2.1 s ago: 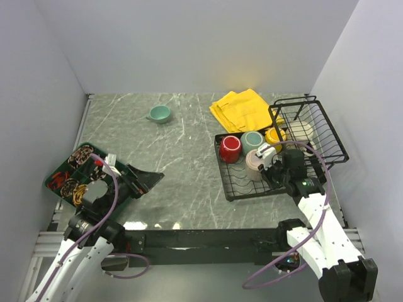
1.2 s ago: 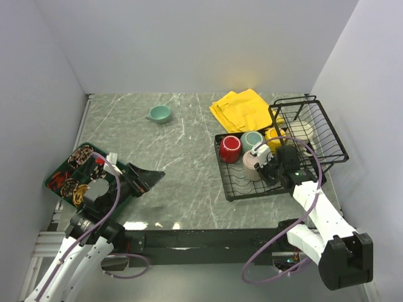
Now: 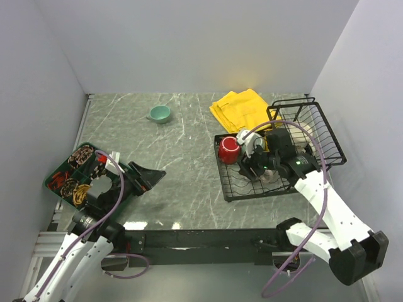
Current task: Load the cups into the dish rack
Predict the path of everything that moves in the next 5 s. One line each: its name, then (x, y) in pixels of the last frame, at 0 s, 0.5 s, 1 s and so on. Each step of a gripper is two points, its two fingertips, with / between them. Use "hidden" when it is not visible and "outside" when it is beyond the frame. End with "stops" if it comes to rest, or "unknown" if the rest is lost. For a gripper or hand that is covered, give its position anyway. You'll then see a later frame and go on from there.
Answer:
mint green patterned cup: (160, 115) (160, 115) (160, 115) (160, 115) (160, 115) (160, 115) (160, 115) (160, 115) (160, 114) (170, 124) (195, 149)
robot's left gripper: (154, 177)/(164, 171) (154, 177)/(164, 171) (155, 177)/(165, 171) (156, 173)/(167, 166) (145, 140)/(159, 127) (147, 132)/(155, 118) (158, 129)/(160, 113) (159, 126)/(160, 113) (161, 124)/(161, 119) (160, 120)/(161, 119) (194, 143)/(195, 144)
robot's right gripper: (239, 172)/(246, 161) (235, 161)/(236, 159) (248, 163)/(250, 161) (245, 169)/(247, 166) (233, 156)/(236, 150) (236, 158)/(240, 151) (236, 163)/(239, 155) (237, 162)/(240, 155) (240, 162)/(243, 155) (243, 164)/(248, 154) (235, 156)/(239, 133)

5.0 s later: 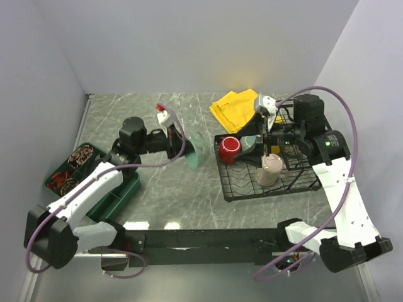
mint green patterned cup: (197, 151) (209, 171) (219, 160) (227, 157) (231, 155) (234, 155) (236, 155) (237, 155) (240, 155) (242, 154) (245, 178)
robot's left gripper: (196, 146)/(197, 147) (212, 163)/(212, 164) (222, 152)/(222, 153) (228, 148)/(229, 149) (232, 147)/(232, 148) (236, 147)/(236, 148) (237, 146)/(237, 147) (236, 144)/(236, 147) (227, 139)/(229, 150) (177, 144)/(189, 162) (163, 155)/(178, 171)
robot's right gripper: (233, 157)/(236, 134) (222, 151)/(219, 134) (218, 147)/(214, 134) (215, 147)/(212, 136) (214, 142)/(213, 138) (215, 141)/(214, 138) (219, 141)/(217, 137) (219, 138)/(218, 137) (223, 138)/(222, 137) (226, 139)/(227, 138) (230, 170)/(231, 168)

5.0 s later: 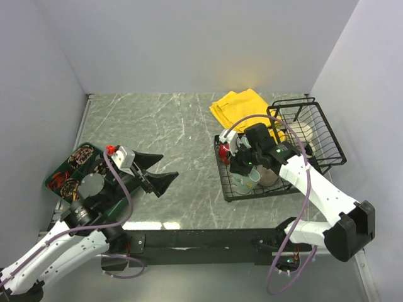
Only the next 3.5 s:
robot's left gripper: (163, 156)/(178, 171) (161, 158)/(175, 172) (161, 159)/(176, 173) (160, 160)/(175, 173) (159, 160)/(174, 172) (145, 125)/(168, 129) (123, 123)/(148, 123) (119, 125)/(143, 125)
robot's right gripper: (231, 170)/(232, 168) (229, 169)/(230, 167) (229, 172)/(230, 170) (229, 174)/(230, 172) (225, 177)/(234, 160) (269, 121)/(296, 104) (334, 109)/(373, 115) (340, 110)/(379, 118)

